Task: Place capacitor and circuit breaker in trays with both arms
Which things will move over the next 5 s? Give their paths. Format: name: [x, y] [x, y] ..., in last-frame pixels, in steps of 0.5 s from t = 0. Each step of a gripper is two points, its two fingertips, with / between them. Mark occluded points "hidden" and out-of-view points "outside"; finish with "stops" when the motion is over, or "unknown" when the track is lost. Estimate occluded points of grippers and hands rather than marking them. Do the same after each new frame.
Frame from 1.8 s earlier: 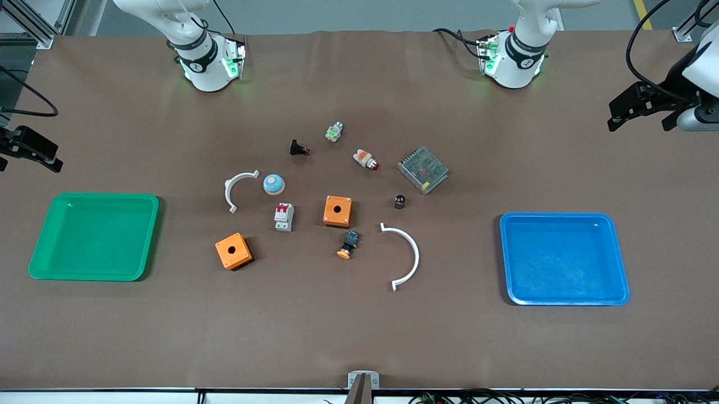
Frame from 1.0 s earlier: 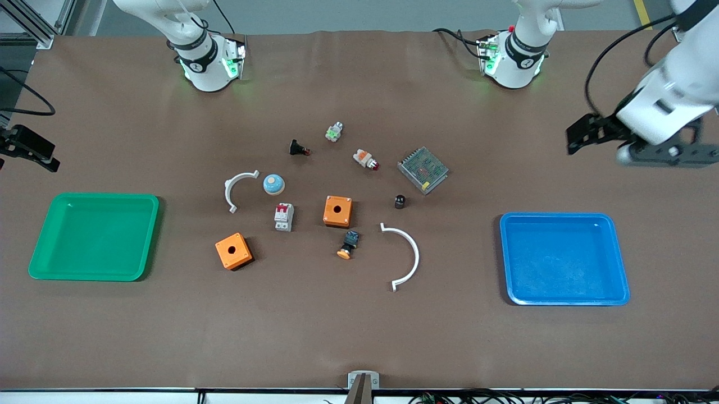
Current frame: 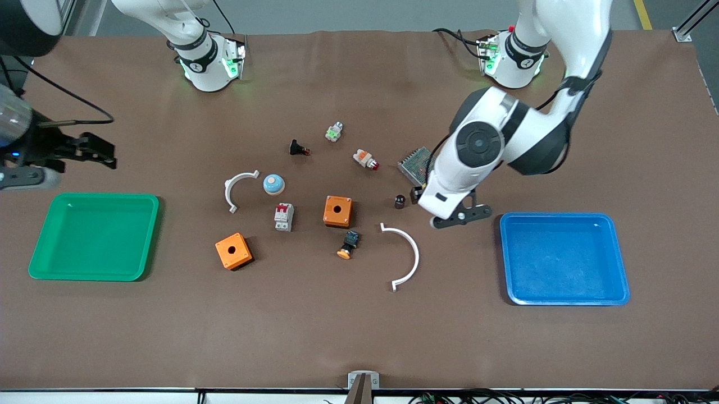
small black cylindrical capacitor: [400, 202] hidden hidden hidden hidden hidden hidden [490, 238] [534, 240] [574, 244] [586, 248]
white circuit breaker with red switches: [284, 217] [284, 217] [284, 217] [284, 217] [284, 217] [284, 217] [284, 217] [284, 217] [284, 217] [278, 216] [245, 210]
robot's left gripper: [421, 201]/[450, 194] [398, 207]/[422, 197] [390, 204]/[410, 194] [395, 202]/[412, 194] [394, 204]/[409, 197] [396, 205]/[405, 200] [425, 225]/[435, 220] [483, 237]/[494, 231] [538, 244]/[549, 242] [576, 248]/[588, 248] [584, 251]/[595, 253]
robot's right gripper: [67, 168]/[114, 164] [159, 169]/[202, 161] [210, 173]/[248, 169] [246, 175]/[281, 172] [255, 195]/[287, 193] [261, 208]/[292, 207] [267, 210]/[294, 210] [272, 211]/[295, 211] [279, 212]/[291, 212] [277, 210]/[289, 210] [242, 203]/[256, 204]

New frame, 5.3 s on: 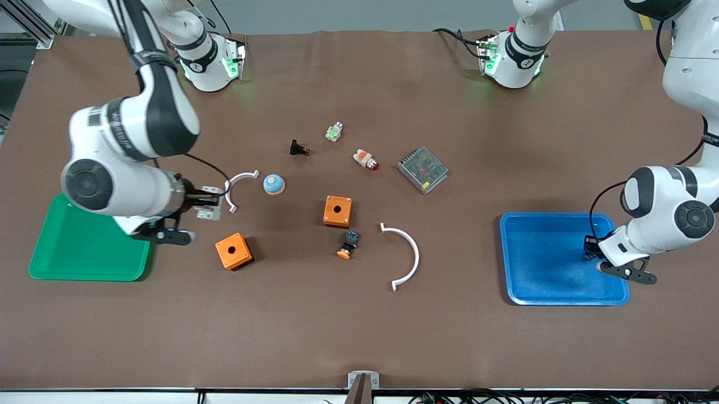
white circuit breaker with red switches: [209, 203] [156, 214] [103, 224] [91, 225] [97, 226] stops
robot's left gripper: [588, 253]/[599, 256] [585, 256]/[613, 264] [585, 246]/[625, 250] [615, 214]/[661, 213] [618, 175]/[670, 175] [634, 135]/[686, 135] [639, 127]/[691, 126] [641, 128]/[693, 127] [639, 131]/[690, 130] stops
robot's right gripper: [202, 197]/[217, 199] [118, 206]/[133, 206] [73, 221]/[88, 220] [79, 220]/[92, 220] [88, 222]/[101, 223] [86, 223]/[103, 224] [64, 216]/[95, 216] [64, 190]/[101, 191] [77, 172]/[115, 174] [40, 147]/[85, 150] outside/[45, 145]

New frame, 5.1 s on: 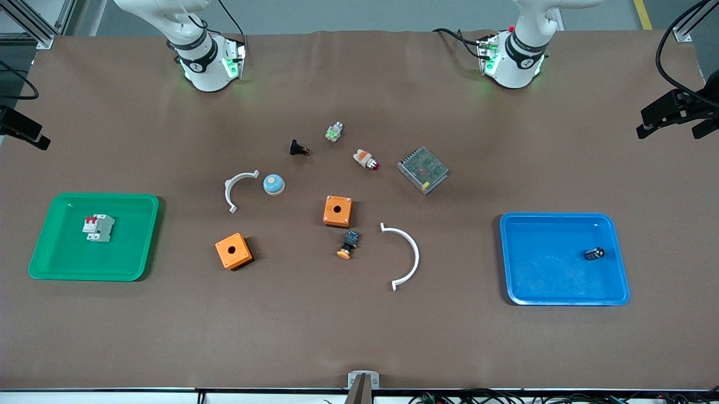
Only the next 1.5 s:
robot's left gripper: [640, 135]/[691, 135] [636, 135]/[687, 135] [618, 133]/[669, 135] [609, 131]/[659, 135]

